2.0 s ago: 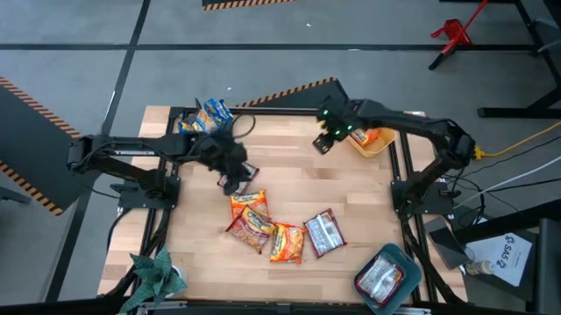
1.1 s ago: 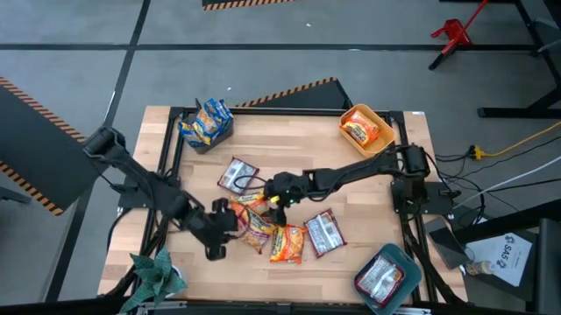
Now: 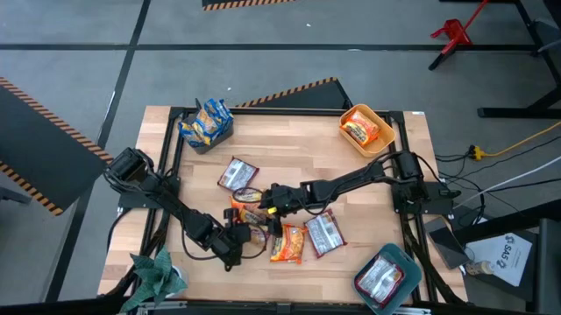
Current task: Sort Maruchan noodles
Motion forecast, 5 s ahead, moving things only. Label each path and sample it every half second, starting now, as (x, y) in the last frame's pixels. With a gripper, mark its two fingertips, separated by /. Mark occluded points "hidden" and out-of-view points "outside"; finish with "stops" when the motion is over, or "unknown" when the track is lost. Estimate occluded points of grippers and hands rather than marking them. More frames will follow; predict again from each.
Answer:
dark red and yellow noodle packet: (254, 228) (255, 228) (256, 229) (260, 233) (301, 237) (365, 256) (386, 280) (386, 285) (386, 290) stops
robot's left gripper: (247, 234)/(248, 240) (250, 233)/(251, 239) (251, 233)/(251, 239) (246, 227)/(247, 233) (244, 208)/(245, 214) (243, 209)/(244, 215) (244, 207)/(245, 213) (244, 207)/(245, 213) (244, 206)/(245, 212) (244, 205)/(245, 212) (246, 201)/(247, 207)
robot's right gripper: (257, 224)/(258, 210) (259, 232)/(261, 218) (261, 228)/(261, 225) (261, 228)/(261, 228) (301, 236)/(301, 236) (375, 250)/(375, 250) (390, 276)/(390, 276) (386, 280)/(386, 279) (389, 284)/(389, 284) (392, 282)/(391, 282) (386, 290)/(386, 290)

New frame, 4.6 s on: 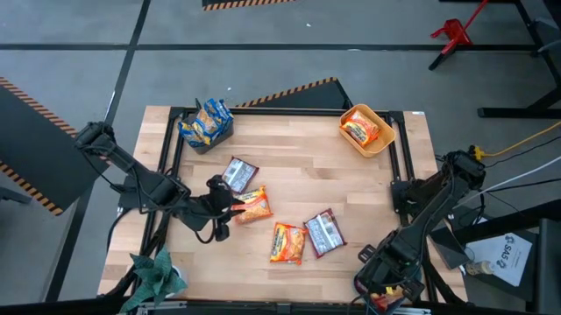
dark red and yellow noodle packet: (386, 290) (383, 290) (381, 289) (378, 287) (378, 284) stops
robot's left gripper: (245, 204)/(246, 210) (246, 202)/(247, 208) (246, 202)/(248, 208) (246, 202)/(247, 208) (247, 201)/(248, 207) (247, 201)/(248, 207) (247, 207)/(248, 213) (273, 211)/(273, 216) (295, 227)/(294, 232) (311, 228)/(311, 233) (308, 225)/(308, 230)
robot's right gripper: (390, 285)/(390, 284) (387, 290)/(387, 289) (380, 285)/(379, 283) (384, 284)/(375, 274) (385, 283)/(378, 271) (380, 280)/(374, 265) (357, 258)/(353, 242) (333, 232)/(342, 222) (334, 225)/(344, 222) stops

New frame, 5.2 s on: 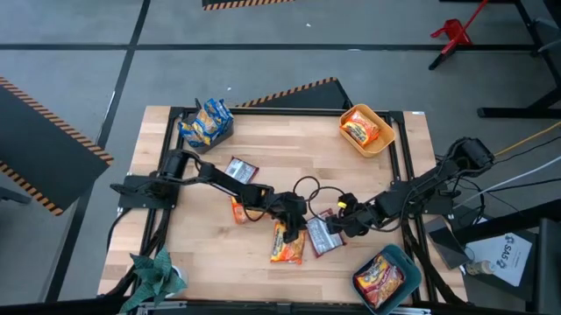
dark red noodle packet with white label: (324, 233) (322, 235) (321, 236) (317, 236) (317, 237) (327, 233) (356, 235) (387, 238) (388, 235) (383, 227) (383, 227)
robot's left gripper: (307, 224)/(307, 229) (307, 224)/(308, 229) (306, 225)/(307, 229) (305, 218)/(305, 222) (303, 198)/(303, 203) (299, 189)/(299, 194) (298, 190)/(298, 195) (293, 190)/(294, 196) (293, 188)/(294, 194) (300, 187)/(301, 192) (313, 202)/(313, 207)
robot's right gripper: (327, 225)/(337, 223) (322, 230)/(332, 227) (320, 230)/(328, 228) (320, 231)/(324, 230) (322, 228)/(324, 227) (330, 227)/(330, 227) (358, 231)/(358, 231) (391, 232)/(391, 232) (405, 232)/(405, 232) (399, 214)/(400, 214) (384, 215)/(389, 214)

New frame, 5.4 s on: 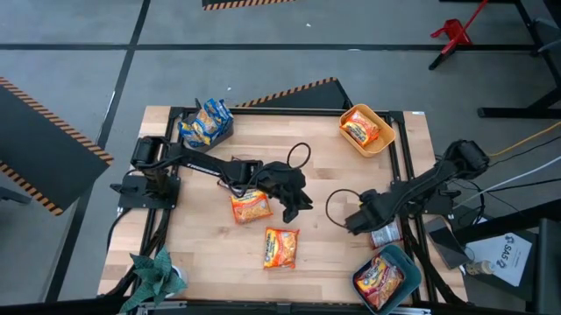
dark red noodle packet with white label: (383, 227) (347, 227) (329, 222) (329, 222) (329, 222) (327, 222) (326, 220) (324, 219) (322, 219) (327, 225) (358, 240)
robot's left gripper: (312, 203)/(313, 207) (304, 219)/(304, 224) (304, 222)/(303, 228) (316, 221)/(315, 226) (323, 221)/(323, 223) (317, 220)/(317, 220) (313, 221)/(313, 221) (308, 221)/(308, 221) (309, 221)/(309, 221) (306, 215)/(306, 215) (304, 196)/(304, 196)
robot's right gripper: (376, 221)/(381, 219) (335, 220)/(339, 219) (335, 212)/(339, 211) (342, 216)/(356, 214) (341, 216)/(354, 215) (338, 214)/(350, 214) (328, 217)/(340, 218) (324, 216)/(335, 217) (325, 218)/(329, 219) (324, 219)/(327, 220) (356, 239)/(358, 239)

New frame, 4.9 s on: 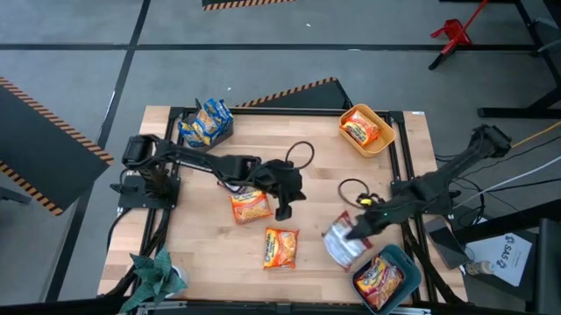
dark red and yellow noodle packet: (379, 281) (379, 281) (379, 281) (379, 275) (378, 270) stops
dark red noodle packet with white label: (346, 241) (403, 236) (405, 244) (405, 251) stops
dark red noodle packet with white label: (238, 176) (238, 176) (238, 176) (238, 176) (238, 176) (238, 176) (238, 176) (238, 176) (244, 177) (266, 184) (277, 187)
orange noodle packet: (251, 206) (251, 206) (251, 206) (251, 206) (251, 206) (251, 206) (251, 206) (251, 206) (251, 206) (256, 213) (258, 215)
teal basket: (387, 279) (387, 279) (387, 279) (387, 275) (387, 270) stops
robot's left gripper: (305, 199)/(305, 199) (298, 197)/(298, 197) (297, 195)/(297, 195) (298, 192)/(298, 192) (298, 190)/(298, 190) (299, 190)/(299, 190) (298, 192)/(298, 192) (255, 182)/(255, 182) (227, 177)/(227, 177) (253, 186)/(253, 186) (264, 194)/(264, 194)
robot's right gripper: (345, 238)/(347, 238) (399, 232)/(403, 232) (406, 237)/(410, 235) (410, 257)/(413, 254) (402, 255)/(406, 252) (401, 255)/(406, 251) (398, 257)/(411, 248) (372, 220)/(384, 212) (345, 197)/(358, 191) (328, 190)/(341, 187) (313, 180)/(325, 179)

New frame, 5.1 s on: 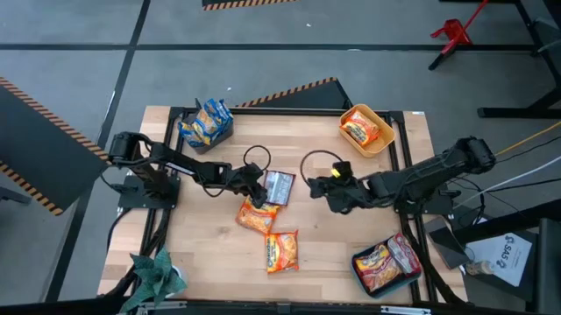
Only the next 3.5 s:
dark red noodle packet with white label: (278, 187) (271, 187) (266, 186) (266, 186) (266, 186) (277, 192) (305, 207) (332, 222)
robot's right gripper: (309, 179)/(321, 178) (293, 181)/(305, 180) (287, 180)/(298, 176) (275, 185)/(285, 181) (266, 190)/(276, 185) (269, 188)/(271, 187) (271, 183)/(273, 183) (315, 214)/(316, 213)

